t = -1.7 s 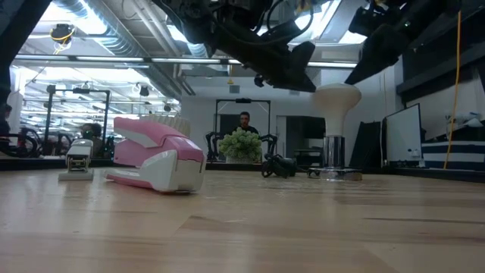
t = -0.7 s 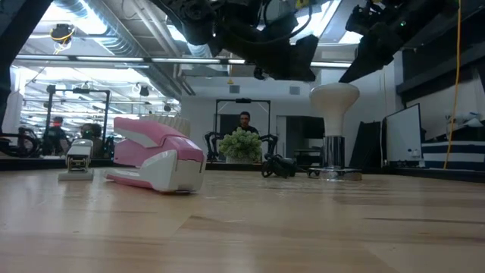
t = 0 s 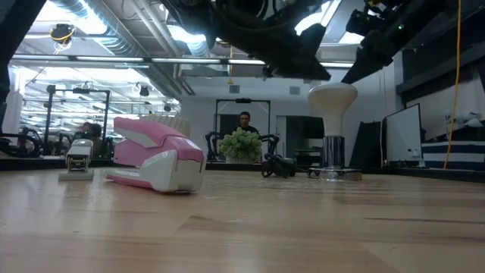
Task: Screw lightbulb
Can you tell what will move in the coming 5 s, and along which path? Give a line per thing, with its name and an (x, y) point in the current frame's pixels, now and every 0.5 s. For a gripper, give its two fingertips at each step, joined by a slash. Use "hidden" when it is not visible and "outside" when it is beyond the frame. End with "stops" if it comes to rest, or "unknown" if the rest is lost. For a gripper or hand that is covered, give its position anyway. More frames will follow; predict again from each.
chrome lamp socket base: (335, 161) (335, 161) (335, 161) (335, 161) (334, 161) (334, 161) (333, 161) (333, 161) (329, 161) (323, 161) (321, 161)
robot's left gripper: (329, 77)/(329, 77) (322, 83)/(322, 83) (315, 88)/(315, 88) (306, 94)/(306, 94) (306, 73)/(306, 73) (320, 71)/(320, 71) (313, 84)/(313, 84) (325, 82)/(325, 82) (316, 89)/(316, 89) (306, 95)/(306, 95) (301, 100)/(301, 100)
robot's right gripper: (342, 85)/(342, 85) (345, 87)/(345, 87) (346, 87)/(346, 87) (340, 81)/(340, 81) (343, 79)/(343, 79) (339, 91)/(339, 91) (339, 92)/(339, 92) (339, 92)/(339, 92) (341, 94)/(341, 94) (344, 95)/(344, 95) (335, 87)/(335, 87)

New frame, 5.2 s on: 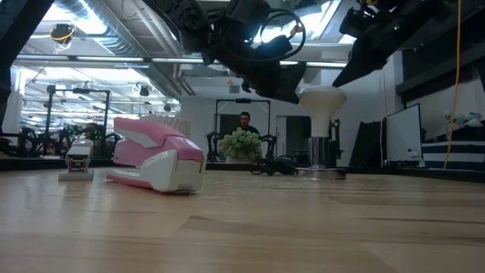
robot's left gripper: (299, 100)/(299, 100) (294, 93)/(294, 93) (305, 75)/(305, 75) (311, 78)/(311, 78) (310, 90)/(310, 90) (302, 94)/(302, 94) (297, 97)/(297, 97) (290, 101)/(290, 101) (308, 78)/(308, 78) (311, 79)/(311, 79) (312, 81)/(312, 81)
robot's right gripper: (334, 86)/(334, 86) (329, 80)/(329, 80) (332, 83)/(332, 83) (334, 86)/(334, 86) (335, 89)/(335, 89) (335, 90)/(335, 90) (326, 82)/(326, 82) (329, 76)/(329, 76) (332, 83)/(332, 83) (329, 83)/(329, 83) (330, 88)/(330, 88)

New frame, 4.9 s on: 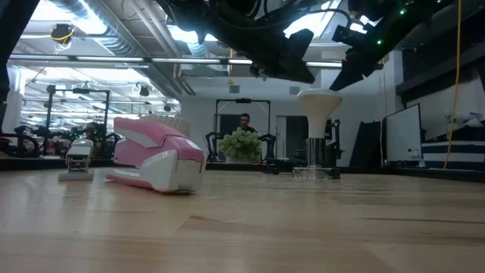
black bundled power cord: (283, 166) (283, 166) (283, 166) (283, 166) (283, 166) (283, 166) (283, 166) (283, 166) (286, 165) (294, 165) (296, 165)
robot's left gripper: (312, 80)/(312, 80) (311, 81)/(311, 81) (311, 82)/(311, 82) (309, 83)/(309, 83) (305, 86)/(305, 86) (298, 94)/(298, 94) (318, 81)/(318, 81) (312, 92)/(312, 92) (303, 95)/(303, 95) (293, 99)/(293, 99) (288, 97)/(288, 97)
robot's right gripper: (330, 90)/(330, 90) (329, 47)/(329, 47) (325, 80)/(325, 80) (325, 93)/(325, 93) (325, 92)/(325, 92) (325, 92)/(325, 92) (325, 92)/(325, 92) (325, 92)/(325, 92) (328, 94)/(328, 94) (328, 91)/(328, 91) (323, 84)/(323, 84)

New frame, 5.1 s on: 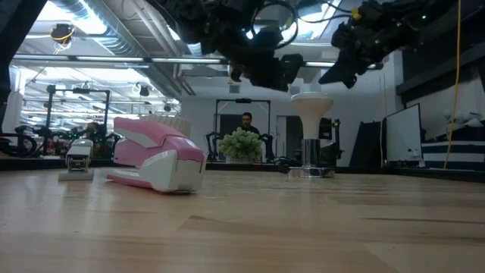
black bundled power cord: (296, 165) (296, 165) (296, 165) (296, 165) (297, 165) (299, 165) (302, 165) (302, 165) (302, 165) (302, 165) (306, 165)
robot's left gripper: (288, 90)/(288, 90) (307, 82)/(307, 82) (299, 98)/(299, 98) (299, 98)/(299, 98) (291, 102)/(291, 102) (288, 103)/(288, 103) (289, 91)/(289, 91) (307, 77)/(307, 77) (299, 94)/(299, 94) (291, 99)/(291, 99) (286, 101)/(286, 101)
robot's right gripper: (320, 79)/(320, 79) (319, 89)/(319, 89) (318, 97)/(318, 97) (322, 99)/(322, 99) (326, 101)/(326, 101) (325, 96)/(325, 96) (328, 86)/(328, 86) (320, 93)/(320, 93) (318, 100)/(318, 100) (322, 102)/(322, 102) (323, 94)/(323, 94)

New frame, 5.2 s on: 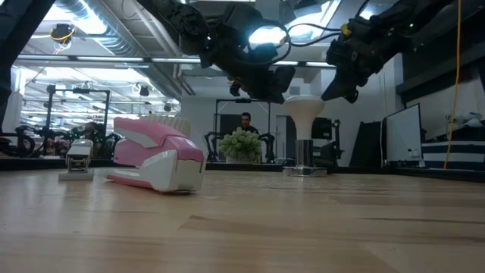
black bundled power cord: (309, 165) (309, 165) (309, 165) (309, 165) (309, 165) (309, 165) (309, 165) (314, 166) (319, 166) (323, 166) (323, 166)
robot's left gripper: (285, 102)/(285, 102) (288, 87)/(288, 87) (305, 72)/(305, 72) (307, 86)/(307, 86) (296, 98)/(296, 98) (291, 101)/(291, 101) (283, 103)/(283, 103) (282, 102)/(282, 102) (279, 79)/(279, 79) (296, 75)/(296, 75) (299, 98)/(299, 98)
robot's right gripper: (323, 98)/(323, 98) (332, 83)/(332, 83) (328, 77)/(328, 77) (315, 87)/(315, 87) (312, 96)/(312, 96) (312, 99)/(312, 99) (317, 99)/(317, 99) (314, 93)/(314, 93) (315, 75)/(315, 75) (311, 91)/(311, 91) (311, 97)/(311, 97)

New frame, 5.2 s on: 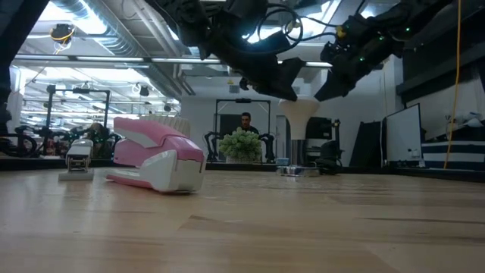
robot's left gripper: (295, 99)/(295, 99) (289, 101)/(289, 101) (285, 101)/(285, 101) (299, 90)/(299, 90) (294, 8)/(294, 8) outside (279, 1)/(279, 1) (279, 1)/(279, 1) (279, 1)/(279, 1) (283, 8)/(283, 8) (278, 45)/(278, 45)
robot's right gripper: (313, 99)/(313, 99) (317, 100)/(317, 100) (313, 94)/(313, 94) (319, 74)/(319, 75) (345, 38)/(345, 38) (365, 38)/(365, 38) stops

